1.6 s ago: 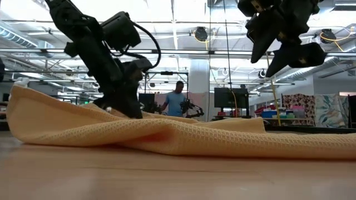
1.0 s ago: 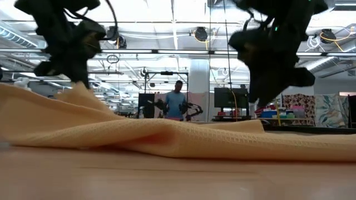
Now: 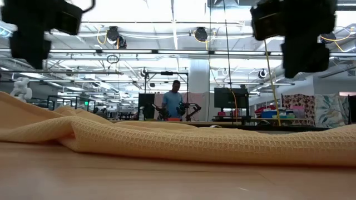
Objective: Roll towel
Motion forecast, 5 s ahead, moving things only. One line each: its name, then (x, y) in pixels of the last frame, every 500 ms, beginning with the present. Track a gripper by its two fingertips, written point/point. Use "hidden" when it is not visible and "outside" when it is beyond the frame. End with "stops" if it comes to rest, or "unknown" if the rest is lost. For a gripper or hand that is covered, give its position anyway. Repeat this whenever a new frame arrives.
orange waffle towel: (164, 139) (164, 139) (164, 139) (164, 139) (164, 139) (164, 139) (165, 126) (167, 106) (169, 85) (176, 96) (172, 122)
robot's left gripper: (37, 66)/(37, 47) (3, 74)/outside outside (13, 95)/outside outside outside outside outside outside outside outside
robot's right gripper: (289, 68)/(290, 76) (316, 58)/(316, 69) (331, 44)/(330, 58) (328, 46)/(324, 60) (333, 75)/(329, 88) (342, 114)/outside (349, 127)/(351, 129) outside outside outside outside

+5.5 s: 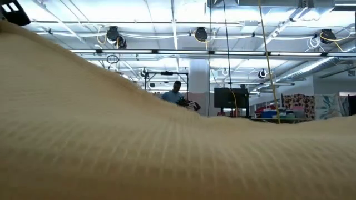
orange waffle towel: (156, 142) (153, 153) (153, 153) (149, 148) (146, 144) (150, 118) (161, 94) (173, 89) (180, 95) (185, 103) (178, 117)
robot's left gripper: outside outside outside outside outside outside outside outside outside (89, 31)/(89, 31) (102, 45)/(102, 45)
robot's right gripper: outside outside outside outside outside outside outside outside outside (302, 32)/(302, 32) (283, 78)/(283, 78)

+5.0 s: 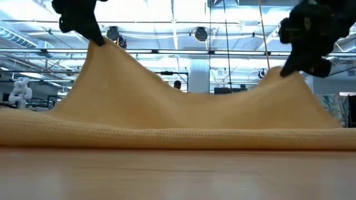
orange waffle towel: (178, 117) (170, 114) (166, 118) (166, 118) (166, 118) (168, 114) (171, 97) (187, 101) (193, 73) (199, 68) (185, 76)
robot's left gripper: (102, 45)/(102, 45) (88, 52)/(88, 51) (90, 55)/(90, 54) (91, 55)/(91, 54) (92, 55)/(92, 54) (93, 53)/(93, 52) (117, 12)/(117, 11) (112, 20)/(112, 20) outside outside outside
robot's right gripper: (283, 78)/(283, 78) (337, 122)/(337, 122) (343, 102)/(341, 113) (330, 109)/(325, 117) (326, 115)/(324, 122) (322, 106)/(322, 107) (287, 51)/(287, 52) (270, 43)/(270, 43) outside outside outside

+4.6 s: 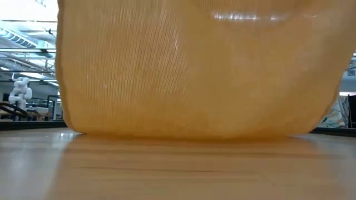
orange waffle towel: (200, 67) (182, 78) (193, 90) (197, 86) (172, 83) (188, 100) (189, 93) (188, 109) (187, 122) (184, 128) (177, 132)
robot's left gripper: outside outside outside (90, 1)/outside outside (87, 18)/(87, 18) outside (94, 42)/(95, 42) (101, 70)/(101, 70) (109, 81)/(109, 81) (111, 85)/(111, 85)
robot's right gripper: outside outside outside (313, 21)/(313, 21) (295, 8)/(295, 8) (302, 42)/(302, 42) (309, 18)/(309, 18) (297, 57)/(297, 57) (287, 81)/(287, 81) (283, 93)/(283, 93) (278, 94)/(279, 93)

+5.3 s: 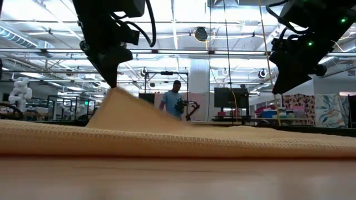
orange waffle towel: (170, 137) (175, 142) (175, 142) (175, 142) (175, 141) (189, 140) (213, 139) (218, 139) (218, 139) (215, 140) (213, 140)
robot's left gripper: (111, 84)/(114, 86) (107, 43)/(111, 43) (122, 35)/(126, 31) (126, 64)/(131, 57) (100, 118)/(104, 112) (85, 142)/(81, 143) (110, 113)/(108, 114) (99, 83)/(101, 78) (74, 109)/(79, 105) (80, 141)/(80, 143) (103, 134)/(103, 136)
robot's right gripper: (273, 94)/(278, 94) (260, 59)/(266, 61) (250, 20)/(256, 27) (270, 43)/(272, 49) (271, 89)/(272, 90) (288, 122)/(288, 122) (267, 113)/(267, 113) (238, 66)/(238, 66) (258, 102)/(258, 102) (279, 138)/(279, 138) (274, 143)/(274, 143)

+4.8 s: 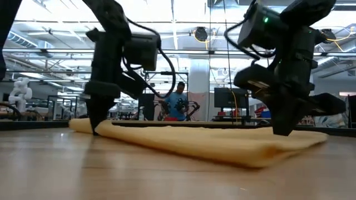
orange waffle towel: (211, 142) (216, 138) (217, 138) (217, 138) (217, 138) (215, 138) (205, 138) (192, 137) (192, 137) (192, 137) (201, 137)
robot's left gripper: (96, 138)/(96, 140) (110, 119)/(110, 120) (125, 89)/(129, 88) (119, 107)/(124, 106) (125, 124)/(130, 124) (112, 114)/(117, 113) (123, 133)/(128, 133) (122, 120)/(126, 119) (140, 100)/(145, 98) (155, 107)/(162, 104) (156, 138)/(163, 137)
robot's right gripper: (281, 146)/(281, 146) (265, 114)/(265, 114) (248, 83)/(248, 83) (249, 105)/(249, 105) (239, 115)/(239, 115) (246, 119)/(246, 119) (252, 142)/(252, 142) (242, 121)/(242, 121) (237, 98)/(238, 99) (241, 115)/(243, 116) (232, 112)/(233, 113)

